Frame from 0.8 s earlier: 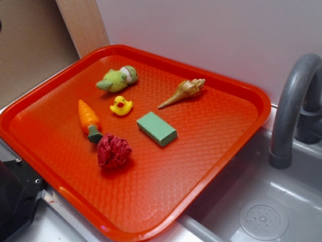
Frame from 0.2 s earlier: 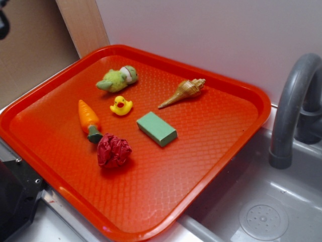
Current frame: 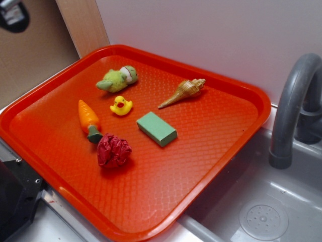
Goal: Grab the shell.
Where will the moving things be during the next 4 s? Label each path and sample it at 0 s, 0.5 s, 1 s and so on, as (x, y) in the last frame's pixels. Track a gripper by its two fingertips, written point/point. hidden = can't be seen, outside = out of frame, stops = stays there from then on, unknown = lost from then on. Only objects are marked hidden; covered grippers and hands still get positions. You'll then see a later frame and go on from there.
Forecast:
tan spiral seashell: (186, 91) (186, 91) (186, 91) (186, 91) (186, 91) (187, 91) (137, 61) (75, 24) (38, 2)
robot's right gripper: (9, 17)/(30, 24) (46, 8)/(69, 17) (115, 20)/(139, 31) (152, 42)/(181, 55) (171, 66)/(198, 81) (180, 81)/(207, 97) (176, 75)/(197, 90) (125, 19)/(150, 32) outside

